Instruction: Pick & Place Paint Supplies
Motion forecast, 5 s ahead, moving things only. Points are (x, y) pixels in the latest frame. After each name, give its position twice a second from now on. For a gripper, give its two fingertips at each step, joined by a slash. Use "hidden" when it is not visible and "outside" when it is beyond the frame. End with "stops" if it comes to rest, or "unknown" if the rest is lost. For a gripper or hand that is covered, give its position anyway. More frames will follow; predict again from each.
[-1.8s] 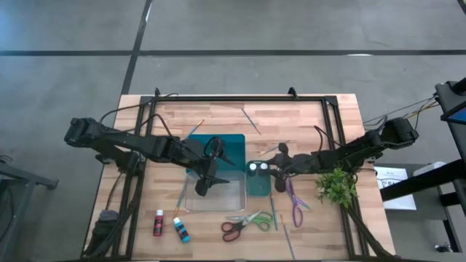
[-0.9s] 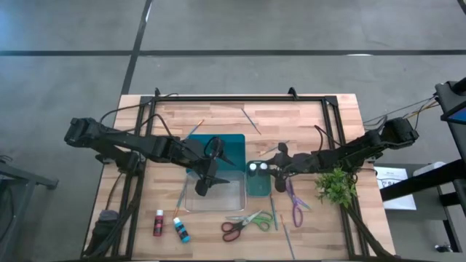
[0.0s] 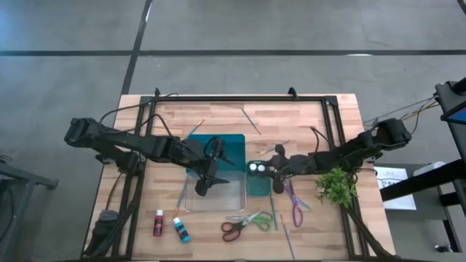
robot's left gripper: (235, 166)/(229, 182) (234, 167)/(228, 183) (235, 167)/(229, 182) (235, 167)/(230, 182) (235, 167)/(230, 182) (230, 169)/(225, 185) (200, 197)/(193, 214) (165, 206)/(171, 218) (145, 211)/(158, 217) (151, 209)/(164, 213) (156, 210)/(163, 213)
robot's right gripper: (258, 171)/(258, 166) (258, 171)/(259, 166) (259, 169)/(260, 164) (259, 173)/(261, 161) (258, 173)/(260, 159) (266, 172)/(265, 156) (269, 174)/(268, 158) (274, 177)/(271, 161) (276, 178)/(273, 161) (277, 182)/(273, 164) (277, 182)/(273, 164)

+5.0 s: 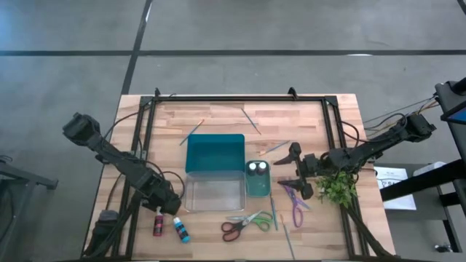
red paint bottle with white cap: (158, 223) (159, 226) (159, 226) (158, 224) (165, 221) (168, 221) (165, 222) (163, 223) (162, 223) (165, 222) (168, 221)

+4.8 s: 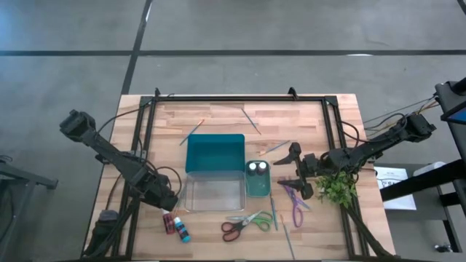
robot's left gripper: (155, 205)/(161, 207) (159, 209)/(163, 211) (162, 211)/(166, 214) (161, 207)/(165, 210) (159, 206)/(167, 211) (156, 207)/(170, 213) (154, 210)/(169, 215) (151, 209)/(168, 212) (155, 211)/(171, 214) (152, 214)/(169, 217) (155, 215)/(165, 217)

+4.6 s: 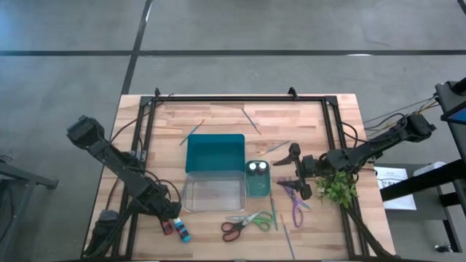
red paint bottle with white cap: (165, 222) (164, 224) (162, 226) (160, 228) (160, 227) (159, 228) stops
robot's left gripper: (152, 214)/(169, 217) (156, 215)/(164, 217) (157, 215)/(162, 217) (156, 212)/(162, 214) (157, 204)/(163, 207) (156, 216)/(161, 218) (143, 231)/(150, 233) (142, 233)/(159, 234) (151, 234)/(169, 234) (152, 237)/(161, 238) (152, 238)/(158, 241)

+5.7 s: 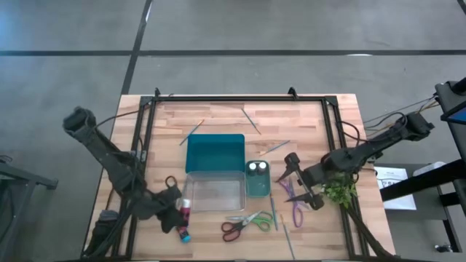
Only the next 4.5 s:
red paint bottle with white cap: (184, 213) (186, 206) (189, 201) (193, 195) (197, 190) (197, 188) (197, 188) (197, 188) (199, 188) (203, 187)
robot's left gripper: (186, 221)/(188, 225) (188, 209)/(189, 215) (192, 200)/(192, 207) (198, 191)/(198, 198) (202, 187)/(202, 194) (202, 187)/(202, 194) (203, 187)/(203, 194) (203, 187)/(203, 194) (203, 186)/(203, 194) (204, 177)/(204, 198)
robot's right gripper: (285, 201)/(275, 183) (241, 197)/(234, 181) (214, 204)/(207, 188) (206, 189)/(203, 173) (202, 191)/(199, 175) (197, 193)/(193, 176) (197, 192)/(193, 176) (195, 187)/(193, 178) (195, 187)/(194, 181) (196, 189)/(194, 183)

